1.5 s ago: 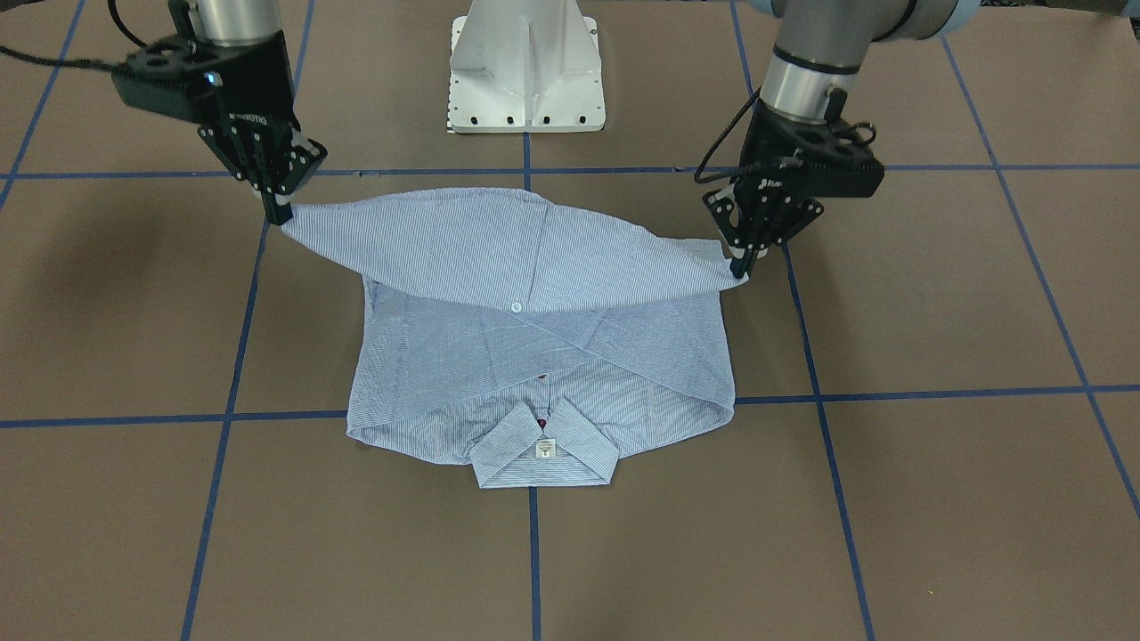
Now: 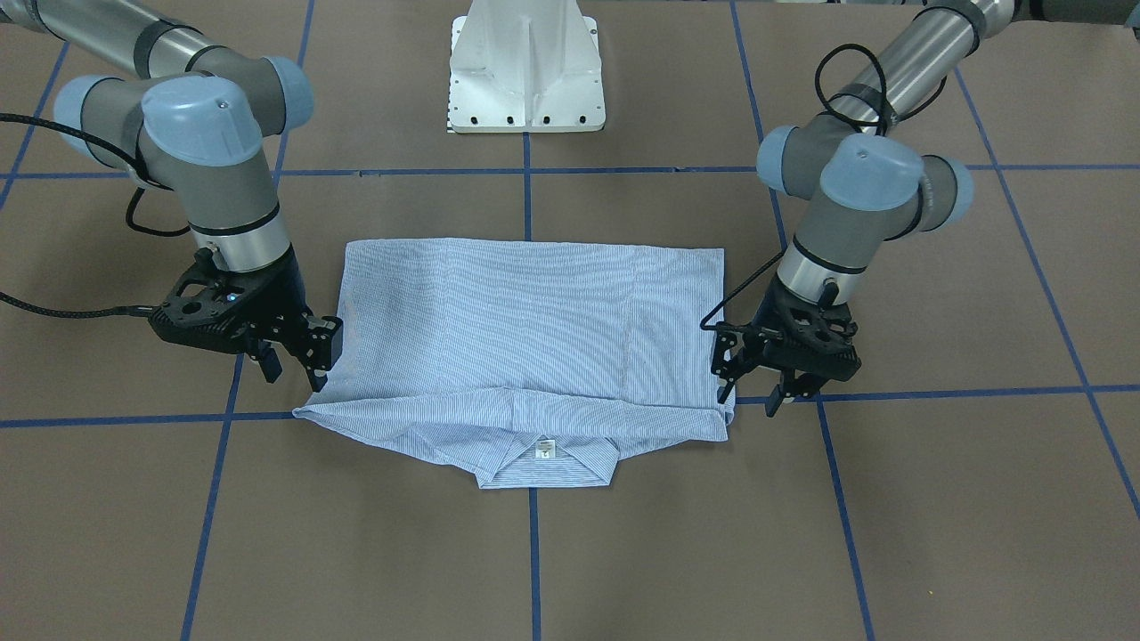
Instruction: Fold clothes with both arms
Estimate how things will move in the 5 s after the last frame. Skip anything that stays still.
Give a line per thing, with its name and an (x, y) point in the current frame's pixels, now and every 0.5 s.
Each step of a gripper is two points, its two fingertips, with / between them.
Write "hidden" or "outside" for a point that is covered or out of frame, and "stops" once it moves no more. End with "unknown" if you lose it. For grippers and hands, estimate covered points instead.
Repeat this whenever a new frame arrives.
light blue striped shirt: (531, 351) (531, 351) (531, 351) (531, 351) (531, 351) (531, 351) (533, 352) (544, 365) (573, 401) (591, 427) (590, 434)
robot's left gripper: (763, 413)/(723, 402) (791, 370)/(722, 334) (782, 309)/(722, 277) (760, 285)/(707, 261) (737, 273)/(687, 249) (719, 270)/(677, 249) (698, 266)/(689, 261) (739, 300)/(738, 300) (792, 426)/(791, 425) (749, 537)/(748, 537) (773, 561)/(739, 549)
robot's right gripper: (316, 386)/(277, 378) (304, 344)/(230, 335) (300, 338)/(226, 330) (298, 340)/(223, 331) (298, 339)/(223, 330) (298, 338)/(223, 330) (298, 339)/(223, 330) (298, 339)/(223, 330) (301, 337)/(227, 329) (303, 336)/(229, 328) (320, 332)/(247, 324)

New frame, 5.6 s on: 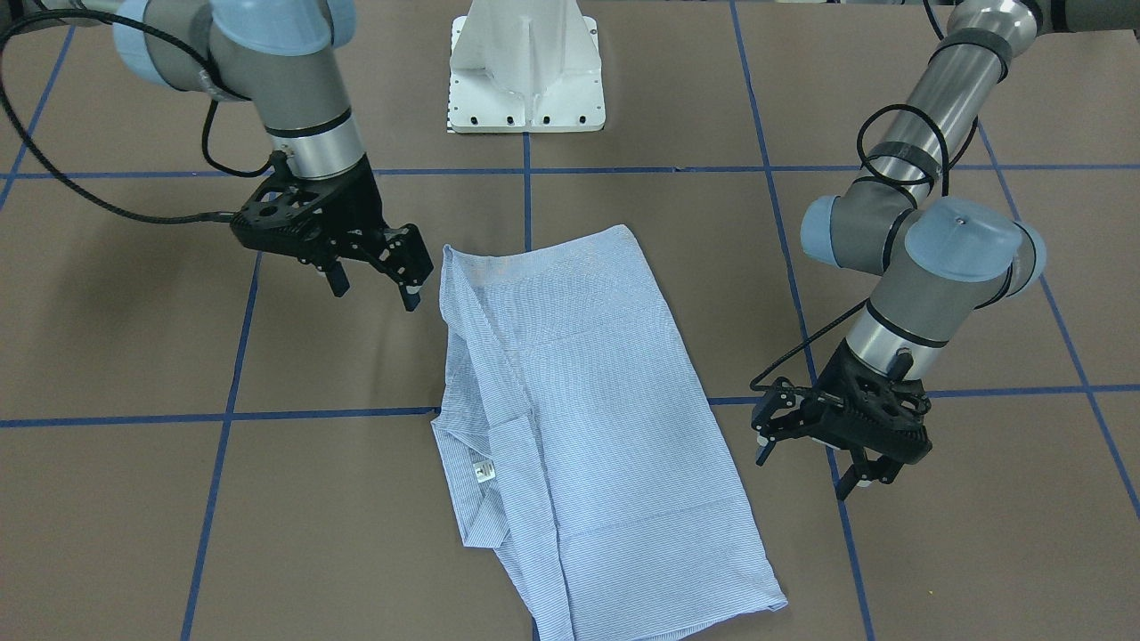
robot's left gripper: (835, 493)/(761, 461) (839, 481)/(767, 450) (839, 479)/(767, 447) (837, 478)/(765, 446) (835, 476)/(763, 444) (835, 476)/(763, 444) (838, 474)/(766, 442) (833, 469)/(761, 437) (748, 352)/(686, 325) (673, 261)/(627, 250) (651, 247)/(611, 244)
robot's right gripper: (413, 306)/(348, 292) (490, 296)/(435, 274) (529, 313)/(486, 283) (500, 317)/(460, 287) (476, 327)/(434, 296) (478, 328)/(437, 299) (476, 322)/(461, 310) (492, 313)/(491, 312) (484, 295)/(483, 294) stops

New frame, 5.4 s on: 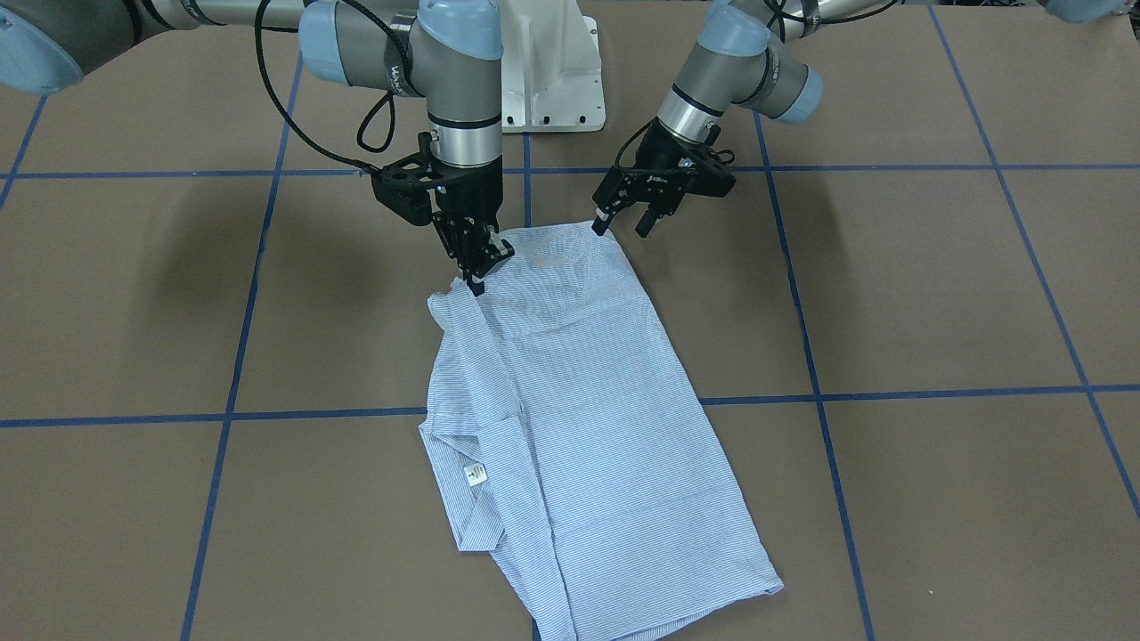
light blue striped shirt: (581, 440) (581, 440) (576, 428) (563, 393) (549, 358) (538, 331) (534, 324) (529, 317) (528, 322) (530, 335) (531, 341)
robot's left gripper: (638, 236)/(598, 234) (624, 238)/(587, 236) (616, 244)/(579, 242) (597, 248)/(584, 248) (577, 215)/(576, 215) (574, 133)/(573, 132) (586, 106)/(584, 106) (586, 203)/(584, 203) (588, 278)/(586, 278) (596, 336)/(594, 336) (613, 371)/(609, 371)
robot's right gripper: (473, 296)/(472, 295) (473, 296)/(472, 295) (473, 295)/(473, 294) (472, 295)/(472, 294) (452, 274)/(451, 273) (445, 154)/(444, 154) (429, 120)/(428, 119) (435, 211)/(435, 210) (449, 277)/(448, 276) (461, 332)/(460, 331) (467, 354)/(465, 353)

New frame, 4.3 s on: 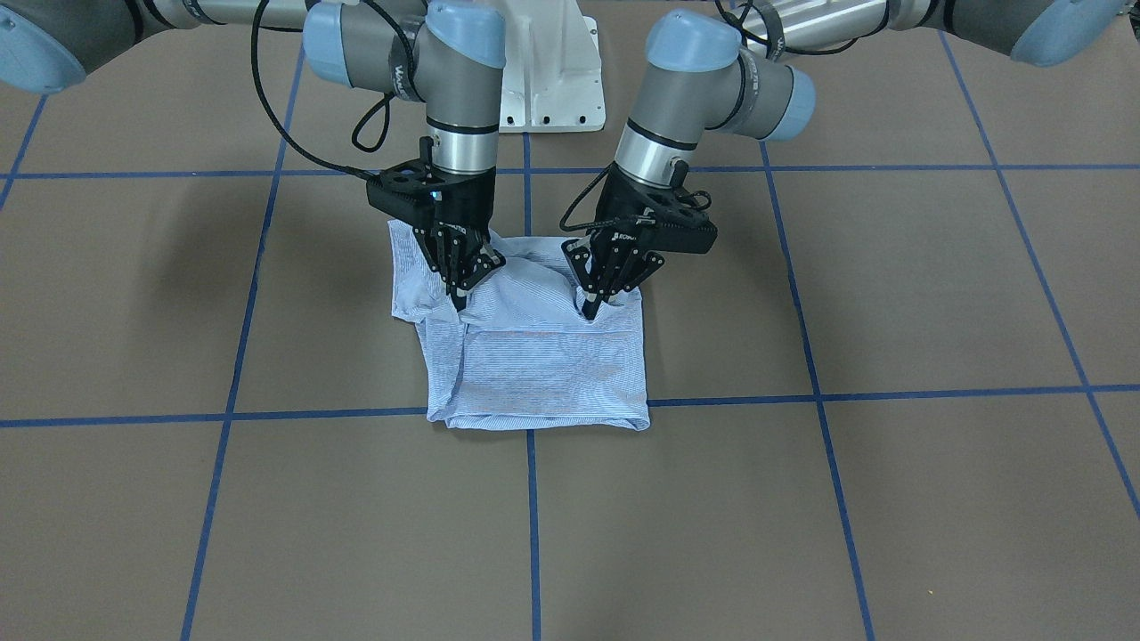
robot's left gripper: (592, 316)/(590, 316) (607, 360)/(605, 360) (637, 384)/(605, 383) (712, 388)/(645, 369) (756, 385)/(687, 360) (764, 379)/(695, 352) (775, 374)/(705, 348) (787, 365)/(718, 339) (799, 346)/(731, 320) (863, 313)/(792, 287) (924, 314)/(849, 286)
robot's right gripper: (455, 311)/(454, 310) (467, 350)/(466, 349) (469, 365)/(446, 353) (483, 354)/(424, 328) (553, 293)/(493, 276) (561, 319)/(501, 305) (555, 399)/(493, 382) (522, 478)/(454, 459) (478, 451)/(407, 433) (296, 379)/(216, 375) (14, 288)/outside

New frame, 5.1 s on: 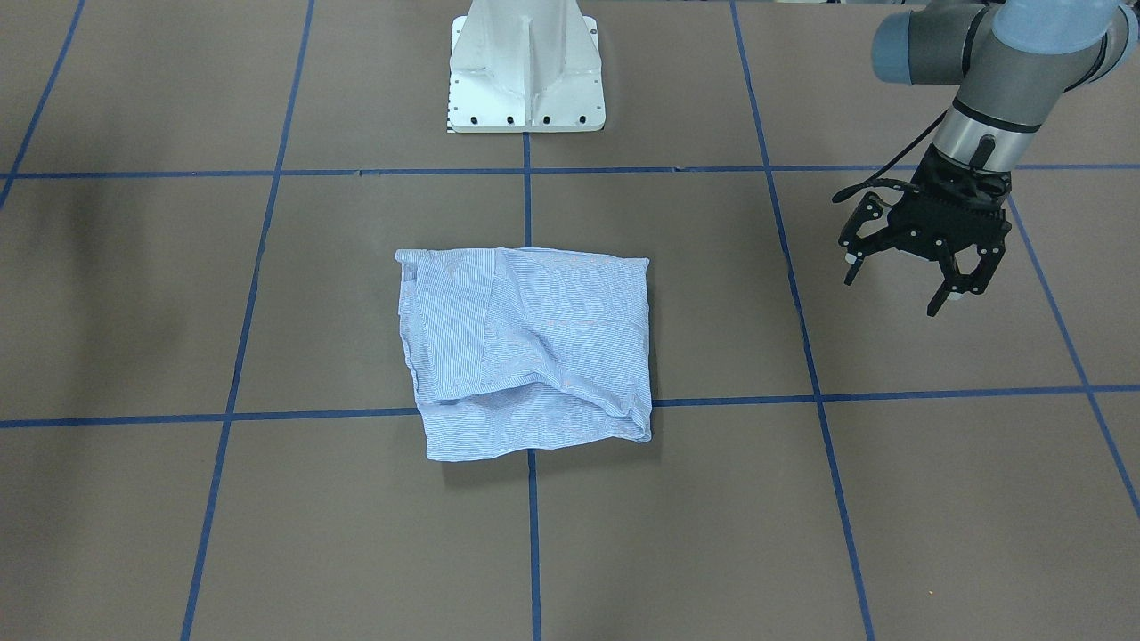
robot's left gripper: (927, 312)/(851, 283) (1007, 303)/(930, 281) outside outside outside outside outside outside stops

